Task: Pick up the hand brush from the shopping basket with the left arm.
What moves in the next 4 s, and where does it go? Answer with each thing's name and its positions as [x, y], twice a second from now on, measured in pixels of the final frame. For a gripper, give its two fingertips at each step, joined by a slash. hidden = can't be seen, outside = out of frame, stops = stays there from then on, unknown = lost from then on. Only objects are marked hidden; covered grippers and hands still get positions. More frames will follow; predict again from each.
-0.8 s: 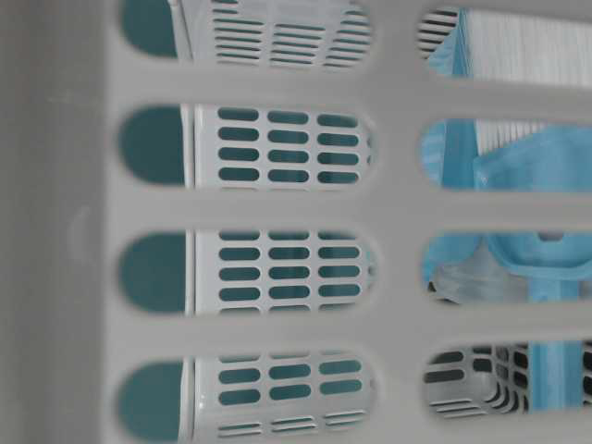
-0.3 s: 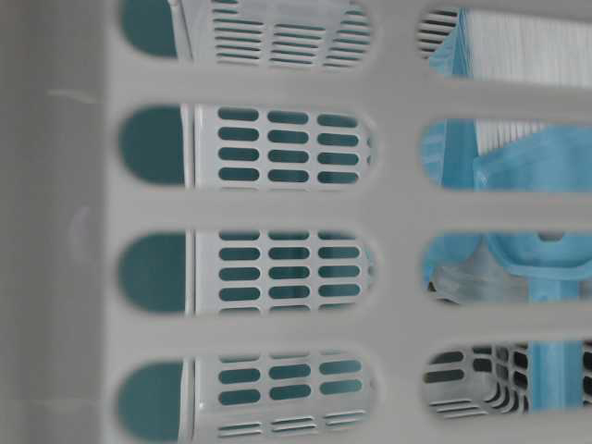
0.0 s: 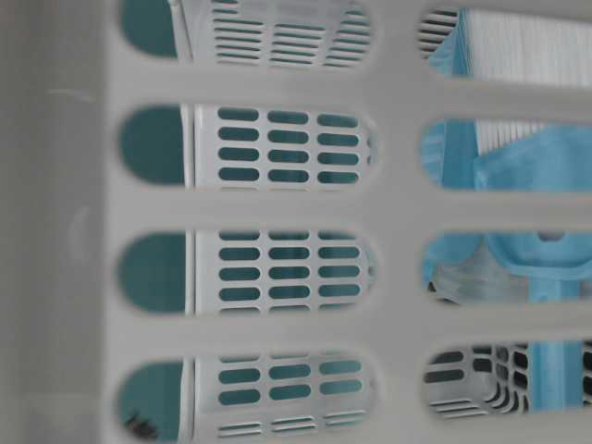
black robot gripper: [157, 432]/[138, 413] [235, 377]/[230, 363] [445, 387]/[441, 364] [571, 390]/[570, 361] [590, 400]/[590, 361] [590, 391]/[584, 352] outside outside outside

